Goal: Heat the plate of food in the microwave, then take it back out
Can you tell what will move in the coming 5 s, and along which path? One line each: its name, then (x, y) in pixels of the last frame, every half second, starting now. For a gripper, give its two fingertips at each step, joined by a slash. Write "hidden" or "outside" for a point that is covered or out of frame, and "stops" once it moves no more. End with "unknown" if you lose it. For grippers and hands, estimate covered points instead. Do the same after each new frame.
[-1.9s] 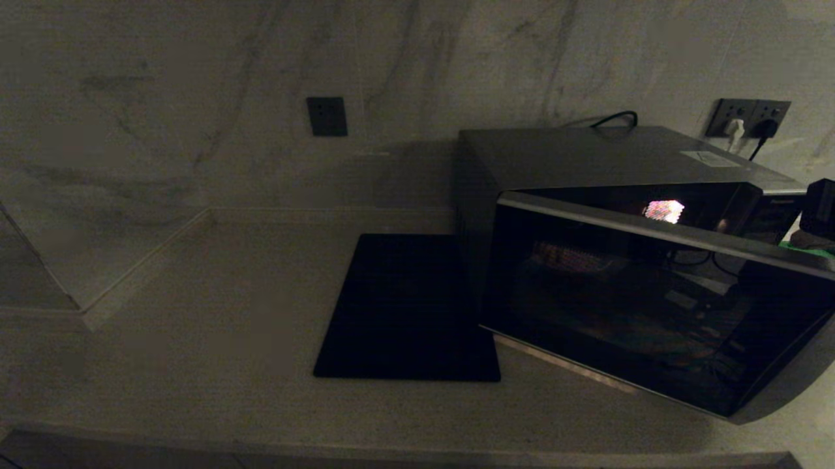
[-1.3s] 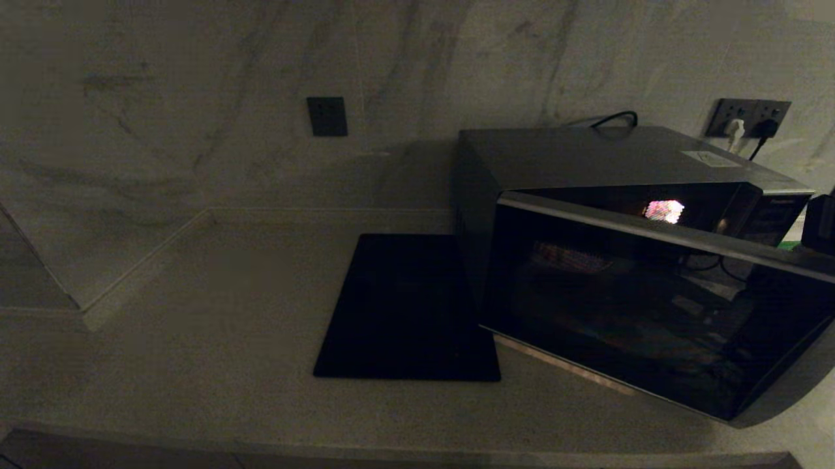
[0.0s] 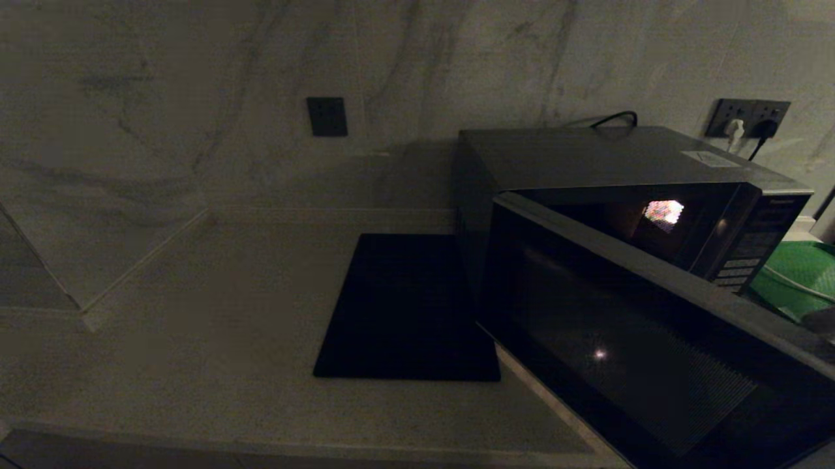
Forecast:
microwave door: (638, 343) (626, 350) (617, 354) (608, 357) (595, 359) (584, 361) (577, 361) (570, 361) stops
robot's right gripper: (811, 328)/(814, 328) (805, 354)/(807, 355) (801, 384)/(802, 384) (762, 408)/(764, 408) (754, 429)/(755, 428) (738, 459)/(738, 457) (684, 449)/(684, 447) (705, 361)/(706, 361) (704, 357)/(706, 357) (705, 303)/(707, 303) (675, 288)/(678, 289)

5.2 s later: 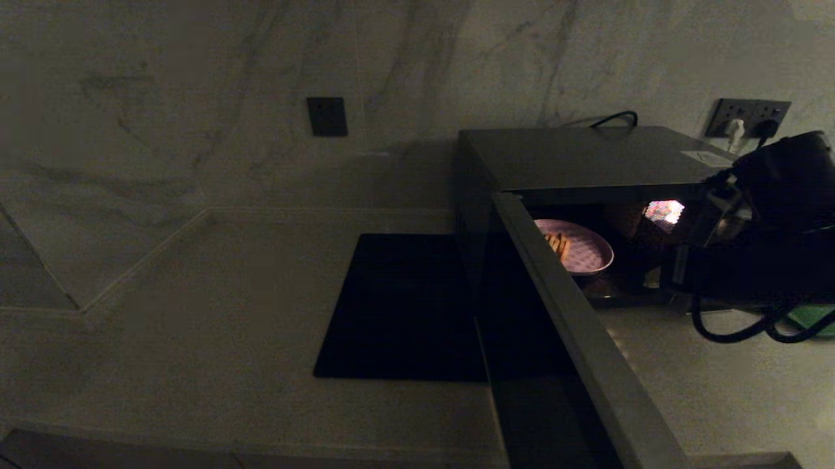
robot's right gripper: (651, 283)/(675, 289) (621, 246)/(666, 267) (622, 250)/(671, 283) (606, 245)/(650, 282) (603, 256)/(643, 295) (603, 253)/(643, 292) (602, 254)/(642, 293) (598, 259)/(638, 296) (608, 261)/(659, 293) (605, 261)/(658, 284) (602, 252)/(652, 280)

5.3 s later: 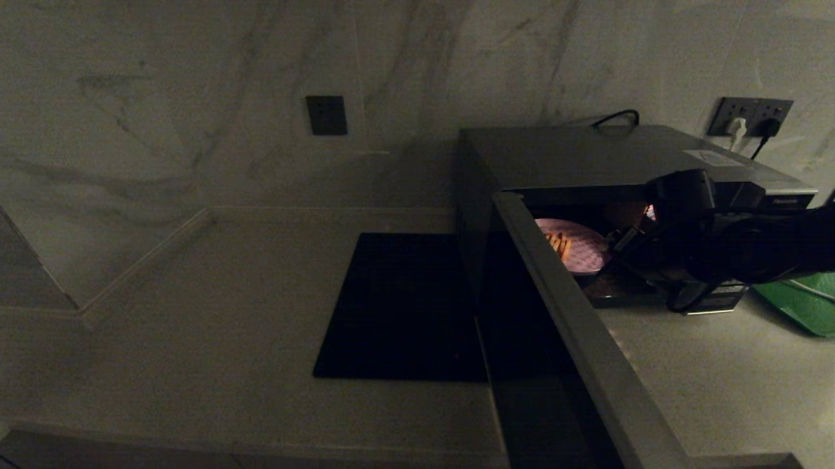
robot's right gripper: (604, 248)/(651, 280) (600, 258)/(647, 292) (597, 253)/(642, 288) (601, 260)/(644, 298) (596, 263)/(639, 300) (594, 271)/(637, 307) (592, 275)/(635, 311) (590, 270)/(633, 306) (588, 259)/(629, 295) (587, 263)/(628, 299) (586, 270)/(626, 305)

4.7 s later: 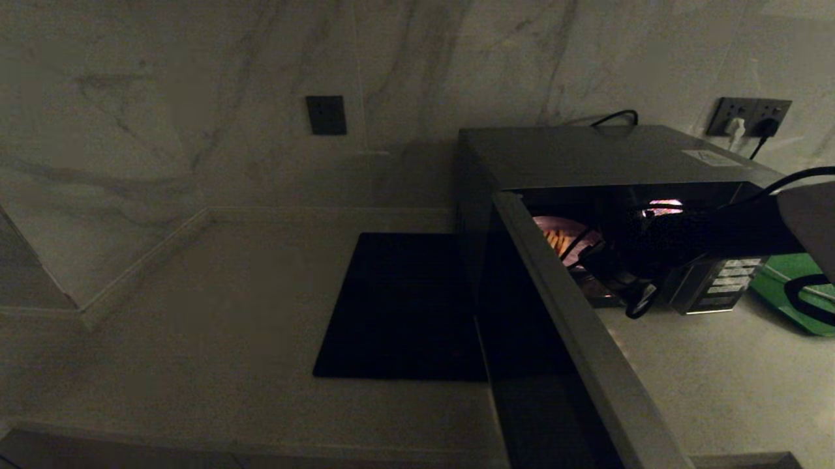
purple plate of fries: (560, 244) (562, 246) (564, 249) (568, 253) (570, 254) (570, 254) (570, 254) (570, 254) (571, 254) (573, 257) (576, 260)
robot's right gripper: (586, 266)/(627, 302) (587, 273)/(628, 308) (597, 278)/(640, 313) (609, 278)/(654, 315) (607, 260)/(651, 296) (608, 255)/(653, 293) (594, 256)/(633, 297) (590, 262)/(629, 302) (598, 277)/(623, 302) (614, 289)/(615, 289) (616, 286)/(617, 287)

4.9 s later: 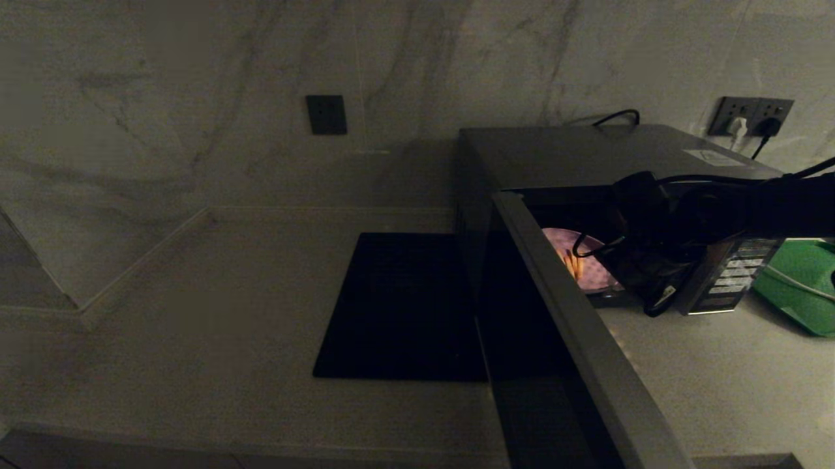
purple plate of fries: (575, 259) (577, 263) (579, 263) (585, 266) (590, 268) (599, 274) (614, 286) (629, 299) (647, 314) (668, 324) (692, 336)
robot's right gripper: (615, 287)/(616, 288) (621, 287)/(622, 288) (626, 281)/(626, 282) (629, 277)/(630, 278) (638, 277)/(639, 278) (655, 288)/(656, 289) (677, 301)/(679, 302) (702, 320)/(704, 321) (729, 339)/(730, 340) (753, 352)/(755, 353) (780, 367)/(782, 369)

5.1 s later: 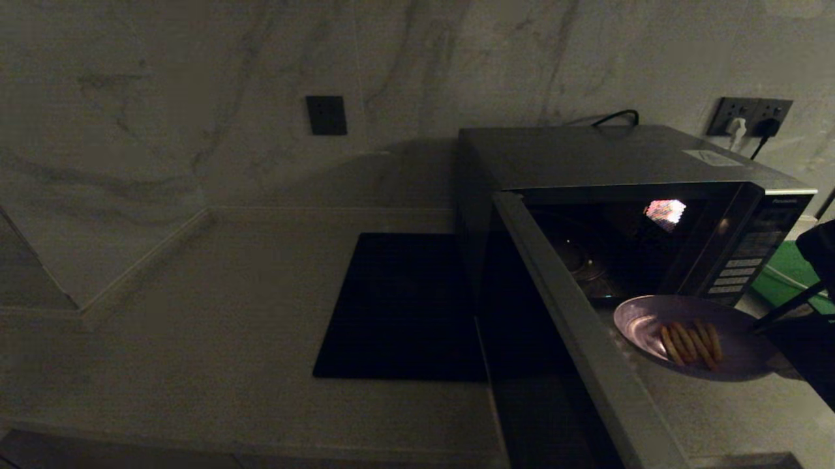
purple plate of fries: (695, 337) (724, 337) (765, 331) (787, 338) (810, 346) (815, 358) (815, 368) stops
robot's right gripper: (784, 369)/(786, 371) (816, 369)/(818, 371) outside outside outside outside outside outside outside outside outside

